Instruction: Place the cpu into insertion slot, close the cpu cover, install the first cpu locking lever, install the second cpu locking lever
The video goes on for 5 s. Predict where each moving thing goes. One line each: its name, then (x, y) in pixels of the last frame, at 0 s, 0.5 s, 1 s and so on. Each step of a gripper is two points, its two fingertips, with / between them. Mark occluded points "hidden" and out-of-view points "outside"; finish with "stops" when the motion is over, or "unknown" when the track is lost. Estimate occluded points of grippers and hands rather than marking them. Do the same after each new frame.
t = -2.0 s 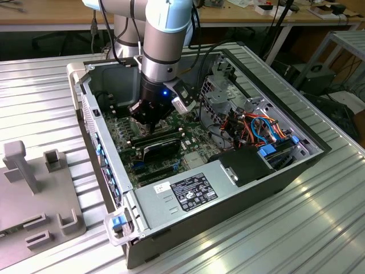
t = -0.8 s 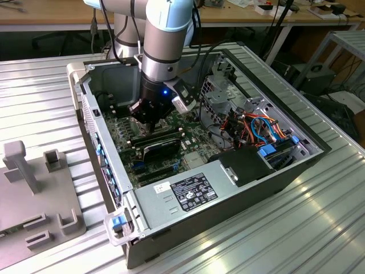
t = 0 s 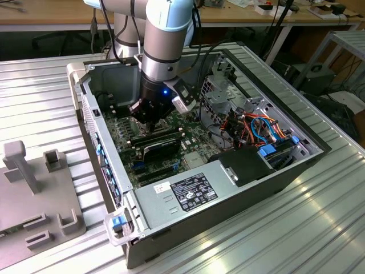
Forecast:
gripper: (150, 129)/(150, 129) (151, 127)/(151, 127) (163, 118)/(163, 118) (164, 118)/(164, 118) (167, 118)/(167, 118) (169, 121)/(169, 121) (169, 122)/(169, 122) (168, 122)/(168, 122) (167, 123)/(167, 123) (162, 124)/(162, 124) (160, 124)/(160, 124)

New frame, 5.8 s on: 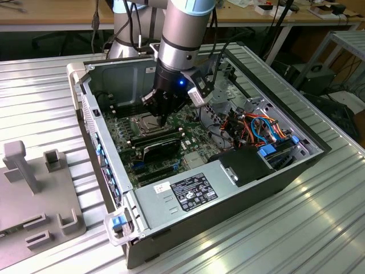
gripper: (161, 123)/(161, 123) (161, 124)/(161, 124) (158, 125)/(158, 125) (157, 128)/(156, 128) (156, 129)/(156, 129) (155, 130)/(154, 130) (154, 131)/(154, 131) stops

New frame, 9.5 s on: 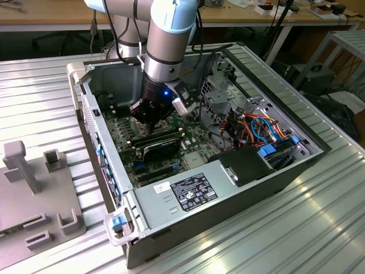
gripper: (150, 130)/(149, 130) (149, 130)/(149, 130) (149, 129)/(149, 129) (153, 125)/(152, 125) (153, 123)/(153, 123) (153, 121)/(153, 121) (154, 118)/(154, 118) (155, 117)/(155, 118) (152, 119)/(152, 120) (148, 121)/(147, 121) (148, 122)/(147, 123)

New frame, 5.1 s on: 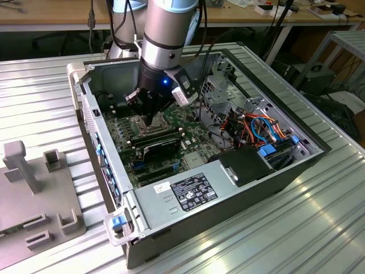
gripper: (148, 123)/(147, 123) (147, 125)/(147, 125) (147, 126)/(147, 126) (148, 122)/(148, 122) (155, 125)/(155, 125) (154, 126)/(154, 126) (151, 126)/(151, 126) (150, 128)/(150, 128) (150, 129)/(150, 129) stops

